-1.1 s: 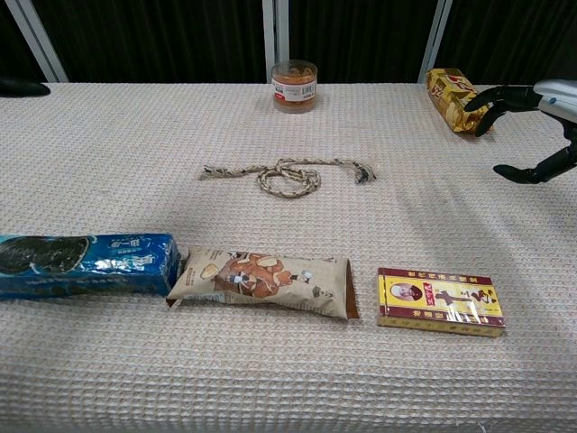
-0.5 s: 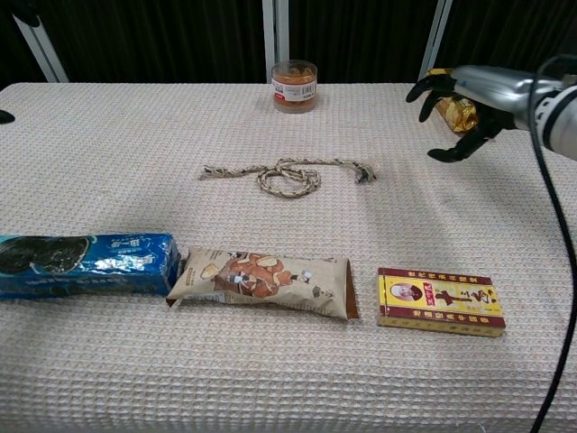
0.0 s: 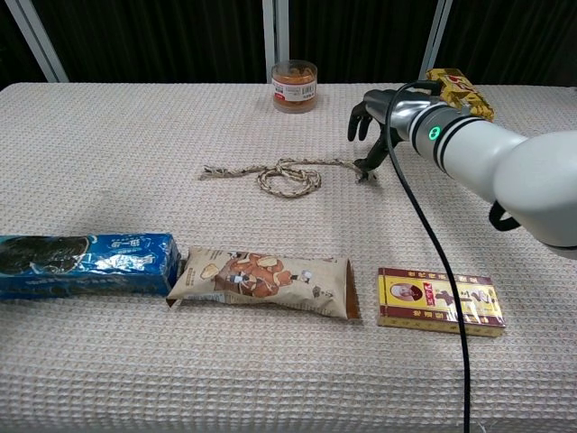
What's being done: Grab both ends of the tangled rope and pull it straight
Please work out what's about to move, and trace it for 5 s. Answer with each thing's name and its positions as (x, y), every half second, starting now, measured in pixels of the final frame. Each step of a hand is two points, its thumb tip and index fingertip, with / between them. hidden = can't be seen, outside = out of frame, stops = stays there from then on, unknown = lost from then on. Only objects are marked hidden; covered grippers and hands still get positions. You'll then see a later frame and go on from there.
beige braided rope: (288, 175) (288, 175) (288, 175) (290, 171) (296, 167) (303, 164) (305, 164) (307, 164) (307, 164) (299, 159) (283, 151)
left robot hand: outside outside outside outside (77, 175)/(98, 120) (206, 161)/(215, 132) (237, 179)/(240, 164) (236, 178)/(238, 169) (235, 175)/(235, 168) (212, 159)/(212, 153) (139, 139)/(138, 132)
right robot hand: (354, 162)/(351, 140) (344, 167)/(345, 158) (343, 162)/(344, 156) (354, 151)/(357, 144) (377, 134)/(380, 128) (401, 125)/(403, 119) (404, 128)/(407, 122) (407, 128)/(409, 123) (407, 129)/(409, 123) (416, 121)/(419, 115) (454, 109)/(458, 103)

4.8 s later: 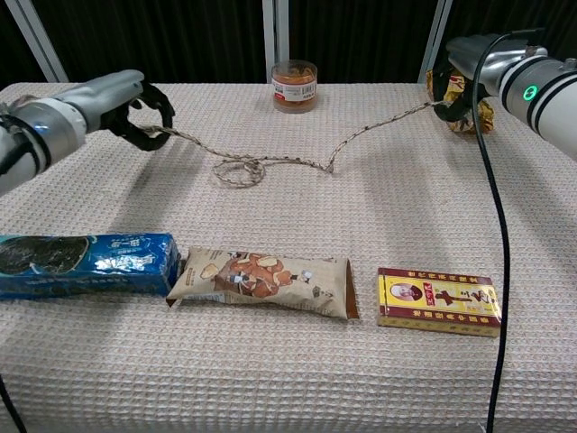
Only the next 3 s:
beige braided rope: (284, 152) (281, 149) (281, 151) (284, 162) (288, 169) (293, 170) (293, 170)
left robot hand: (169, 134)/(168, 128) (81, 147)/(79, 141) (21, 160)/(19, 155) (13, 172)/(12, 166) (11, 176)/(13, 157) (5, 176)/(12, 136) outside
right robot hand: (435, 107)/(438, 101) (493, 112)/(497, 106) (533, 121)/(537, 115) (536, 138)/(540, 132) (540, 151)/(541, 123) (553, 152)/(551, 93) outside

